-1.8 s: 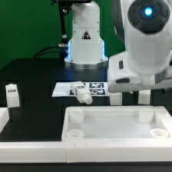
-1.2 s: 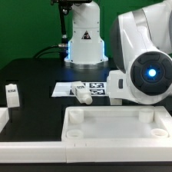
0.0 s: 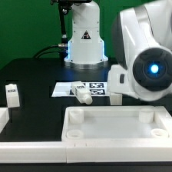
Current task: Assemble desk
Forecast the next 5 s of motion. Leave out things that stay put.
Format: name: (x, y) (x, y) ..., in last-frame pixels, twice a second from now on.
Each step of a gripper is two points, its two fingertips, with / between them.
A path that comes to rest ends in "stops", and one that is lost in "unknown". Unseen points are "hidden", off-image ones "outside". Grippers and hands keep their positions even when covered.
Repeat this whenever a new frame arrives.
white table leg: hidden hidden (155, 69) (158, 69) (160, 77) (160, 85) (162, 91) (164, 97) (163, 103) (162, 107) (163, 106)
gripper: (141, 87)/(152, 88) (146, 65)/(158, 65) (145, 63)/(158, 61) (149, 62)/(163, 60) (150, 63)/(164, 61) (153, 72)/(167, 70) (157, 76)/(170, 74) (157, 82)/(170, 80) (155, 88)/(169, 86) (154, 93)/(167, 91) (148, 93)/outside

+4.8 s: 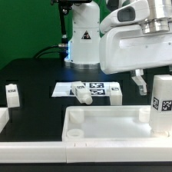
gripper: (152, 93)/(169, 90) (149, 90)/outside (156, 92)/outside (163, 90)/outside (162, 87)/outside (160, 87)/outside (154, 86)/outside (150, 92)/outside (156, 90)/outside (155, 88)/(170, 89) (158, 87)/(170, 90)

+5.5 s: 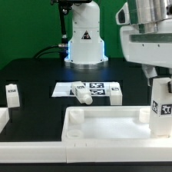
gripper: (158, 88)/(170, 90) (149, 87)/outside (148, 93)/outside (157, 91)/outside (157, 91)/(170, 94) (162, 90)/(170, 95) (152, 92)/outside (149, 95)/outside (157, 94)/outside (156, 92)/(170, 95) (164, 91)/(169, 95)

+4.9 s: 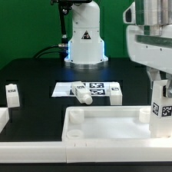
white table leg: (163, 110) (163, 110) (162, 110) (162, 110) (162, 110) (163, 111) (160, 110) (158, 109) stops
white square tabletop: (119, 125) (119, 125) (119, 125) (119, 125) (119, 125) (118, 124) (116, 121) (114, 124) stops
gripper: (161, 91)/(169, 95) (164, 91)/(170, 96) (156, 90)/outside (147, 95)/outside (157, 95)/outside (161, 94)/(169, 99) (165, 93)/(166, 99) (166, 74)/(170, 84) (164, 74)/outside (156, 70)/outside (140, 78)/(170, 78)

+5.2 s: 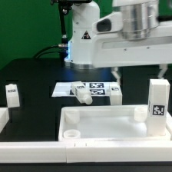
white table leg: (116, 94) (116, 94) (116, 94) (116, 94) (116, 94) (116, 94) (117, 94) (114, 88) (108, 78) (97, 77) (82, 81)
gripper: (123, 86)/(153, 85) (118, 90)/(147, 88) (112, 89)/(139, 86) (108, 89)/(134, 89) (105, 92)/(130, 92) (102, 95)/(127, 95) (108, 95)/(129, 96) (108, 91)/(119, 91) (100, 71)/(113, 70) (88, 63)/(102, 60) (70, 71)/(86, 69)

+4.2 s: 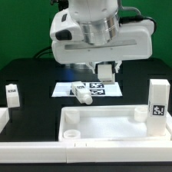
white table leg: (106, 74) (91, 78) (76, 82) (65, 87) (63, 91) (64, 97) (67, 100) (69, 101) (71, 103) (72, 106) (73, 105)
gripper: (99, 73)/(112, 72) (84, 63)/(99, 60) (61, 66)/(77, 66) (53, 73)/(70, 72) (56, 76)/(73, 75) (55, 82)/(71, 82) (62, 87)/(79, 87) (62, 86)/(78, 86) (63, 87)/(79, 87) (62, 91)/(78, 92) (55, 92)/(87, 92)

